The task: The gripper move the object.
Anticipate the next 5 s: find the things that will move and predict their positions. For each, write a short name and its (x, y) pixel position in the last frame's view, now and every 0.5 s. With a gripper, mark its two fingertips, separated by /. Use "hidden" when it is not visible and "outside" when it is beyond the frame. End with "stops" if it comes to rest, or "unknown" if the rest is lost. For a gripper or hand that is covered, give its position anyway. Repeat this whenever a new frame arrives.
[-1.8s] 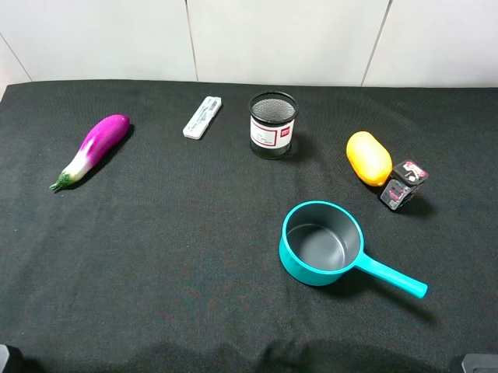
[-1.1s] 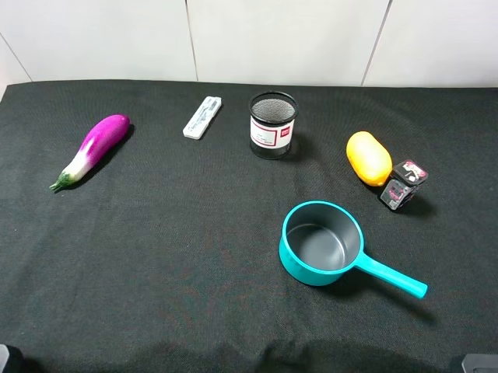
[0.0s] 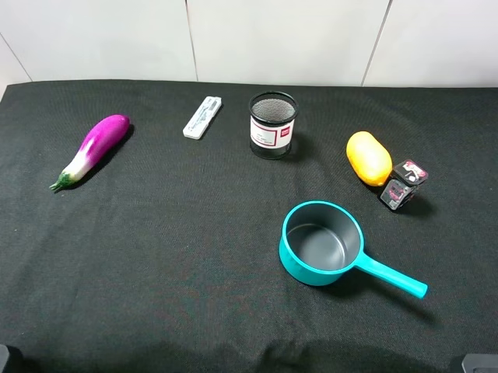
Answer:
purple and white eggplant: (93, 151) (93, 151) (93, 151) (93, 151) (93, 151) (93, 151) (93, 151) (93, 151) (93, 151) (94, 151) (87, 141)
black robot gripper: outside outside outside (0, 106)/(22, 122) (2, 117)/(60, 134) (32, 129)/(85, 142) (56, 137)/(101, 146) (71, 139)/(108, 147) (87, 142)/(115, 148) (89, 142)/(116, 148) (82, 132)/(112, 139)

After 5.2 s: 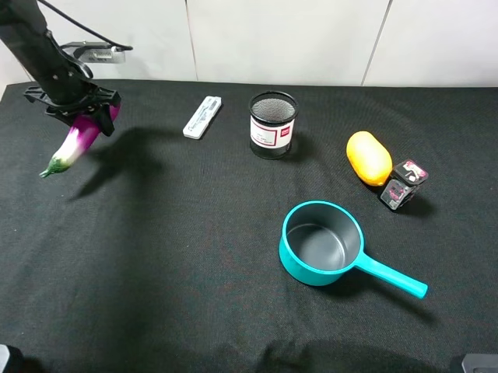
purple and white eggplant: (82, 136) (67, 119) (58, 112) (95, 117) (133, 122) (162, 139) (190, 156) (219, 173) (230, 188) (241, 204) (249, 216)
black robot gripper: (79, 127)/(110, 134) (61, 110)/(97, 119) (53, 101)/(93, 112) (91, 105)/(129, 117) (130, 108)/(166, 122) (160, 125)/(194, 140) (190, 141)/(222, 158) (220, 158)/(250, 176) (231, 174)/(260, 192) (242, 190)/(269, 207) (250, 202)/(275, 219)

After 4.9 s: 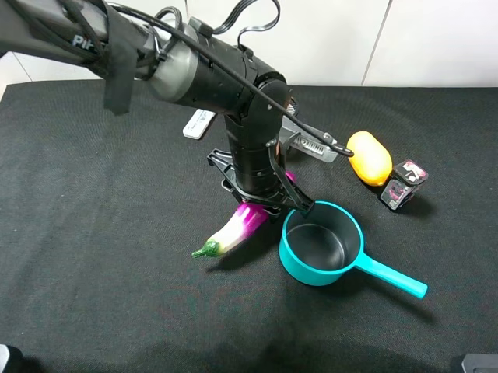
black robot gripper: (250, 202)/(275, 218) (248, 204)/(274, 221) (243, 204)/(279, 223) (238, 204)/(280, 225) (234, 195)/(280, 218) (230, 185)/(279, 211) (223, 163)/(282, 196) (208, 145)/(271, 186) (178, 115)/(244, 163) (79, 65)/(183, 121) (6, 105)/(61, 157)

